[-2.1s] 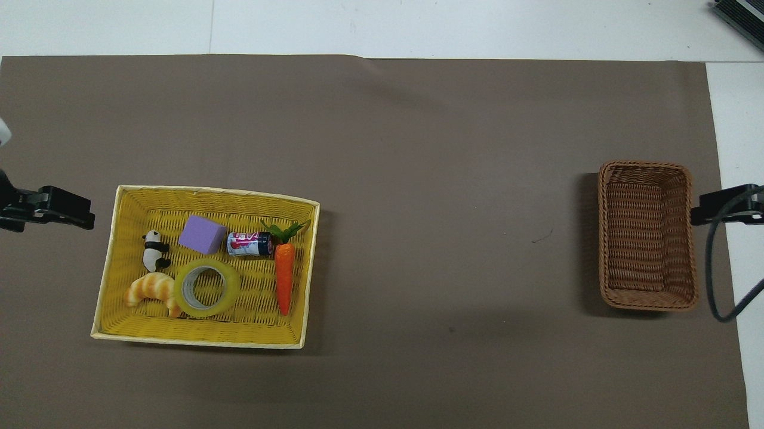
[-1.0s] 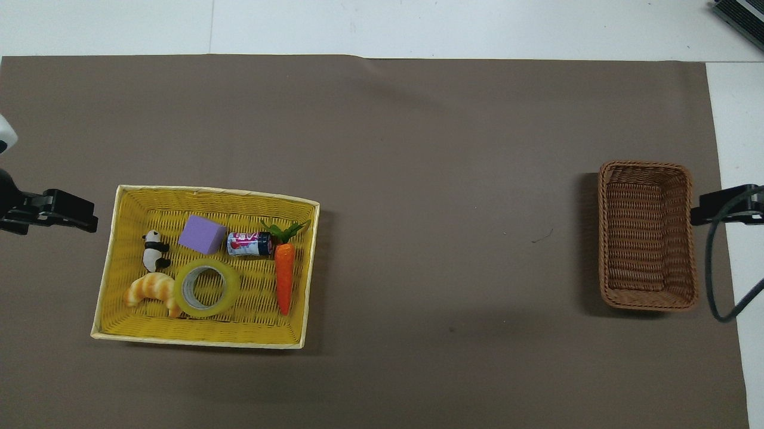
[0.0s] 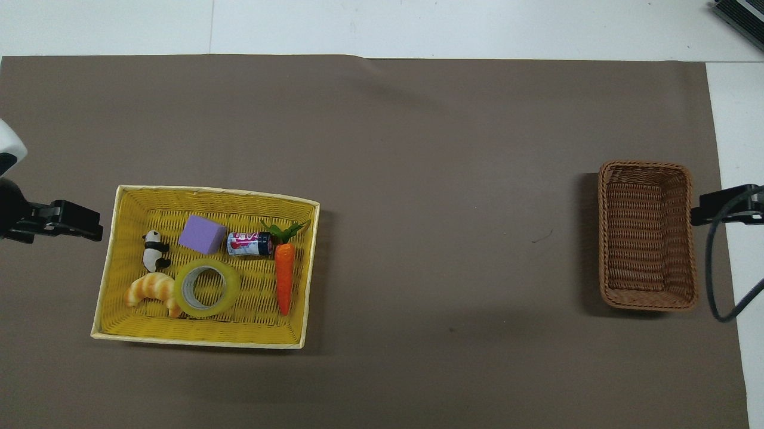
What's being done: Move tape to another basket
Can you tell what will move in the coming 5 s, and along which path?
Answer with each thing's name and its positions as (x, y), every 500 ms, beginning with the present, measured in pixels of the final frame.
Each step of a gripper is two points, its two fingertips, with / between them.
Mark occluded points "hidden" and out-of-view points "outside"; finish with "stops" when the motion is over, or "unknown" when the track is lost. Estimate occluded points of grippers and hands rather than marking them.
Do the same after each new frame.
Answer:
yellow tape roll: (207, 287) (207, 287) (207, 287) (207, 287) (207, 287) (207, 287) (207, 287) (208, 293) (215, 294) (222, 292) (208, 276)
robot's left gripper: (95, 232)/(30, 235) (115, 241)/(53, 243) (143, 261)/(86, 263) (169, 277)/(117, 278) (189, 285)/(142, 286) (200, 292)/(155, 293) (196, 293)/(165, 294) (189, 292)/(172, 293) (196, 294)/(182, 295) (202, 294)/(192, 295) (183, 274)/(171, 275)

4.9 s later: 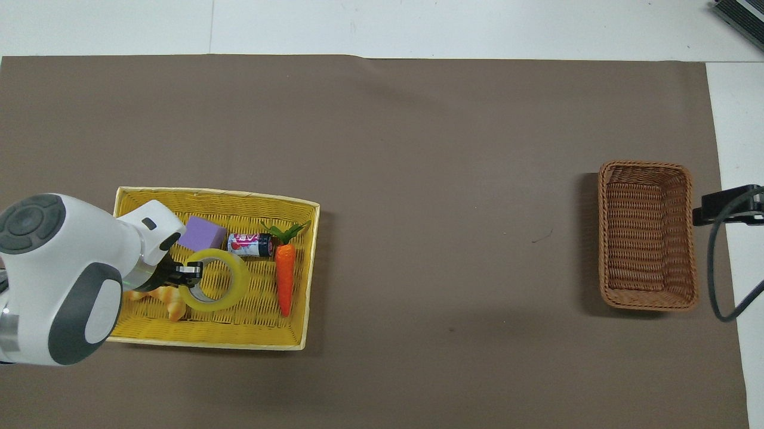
yellow tape roll: (212, 280) (193, 262) (225, 257) (309, 251) (401, 251) (468, 252) (492, 262) (504, 261) (509, 260) (551, 263) (678, 266)
robot's left gripper: (190, 279)/(179, 280) (164, 262)/(152, 264) (194, 258)/(183, 260) (283, 253)/(273, 255) (373, 256)/(363, 260) (439, 262)/(428, 267) (464, 272)/(452, 277) (477, 269)/(462, 276) (454, 238)/(404, 267) (339, 220)/(290, 246) (204, 192)/(155, 209)
robot's right gripper: outside/(699, 217) (757, 225)/(690, 217) (698, 224)/(643, 216) (637, 230)/(596, 218) (558, 239)/(525, 225) (518, 258)/(484, 247) (522, 268)/(491, 260) (513, 268)/(499, 264) (511, 265)/(511, 265) (533, 269)/(533, 269) (680, 274)/(680, 274)

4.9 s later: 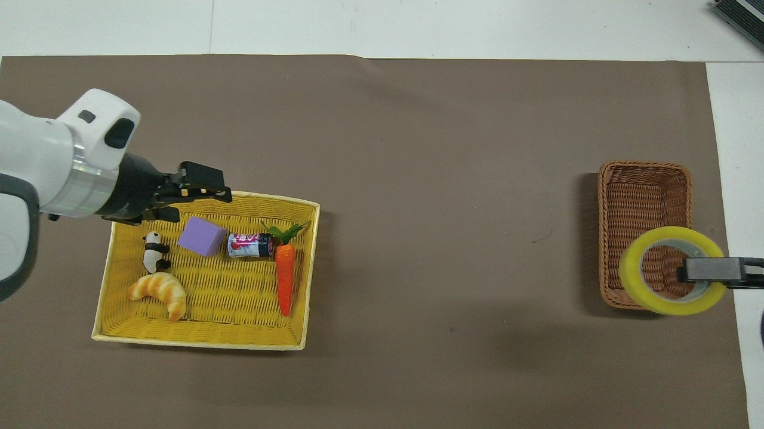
yellow tape roll: (673, 271) (697, 247) (678, 215) (657, 220) (645, 221) stops
robot's left gripper: (228, 194)/(180, 214) (146, 197)/(87, 209) (125, 200)/(66, 212) (95, 202)/(31, 210) (67, 205)/outside stops
robot's right gripper: (661, 273)/(661, 273) (690, 252)/(690, 252) (671, 219)/(671, 219) (651, 225)/(651, 225) (649, 224)/(642, 222) (669, 218)/(651, 212) (686, 180)/(660, 178) (701, 158)/(663, 158) (711, 167)/(659, 162) (753, 193)/(687, 186) (744, 196)/(677, 188)

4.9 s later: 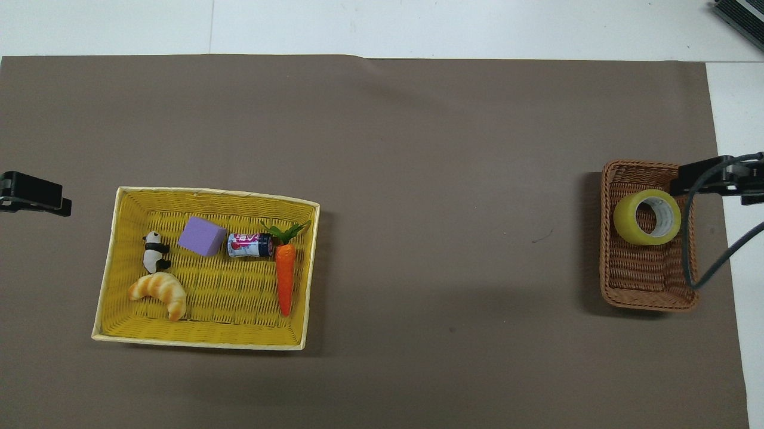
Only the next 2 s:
robot's right gripper: (743, 196)/(676, 188) (760, 195)/(691, 189) (756, 214)/(688, 208) stops

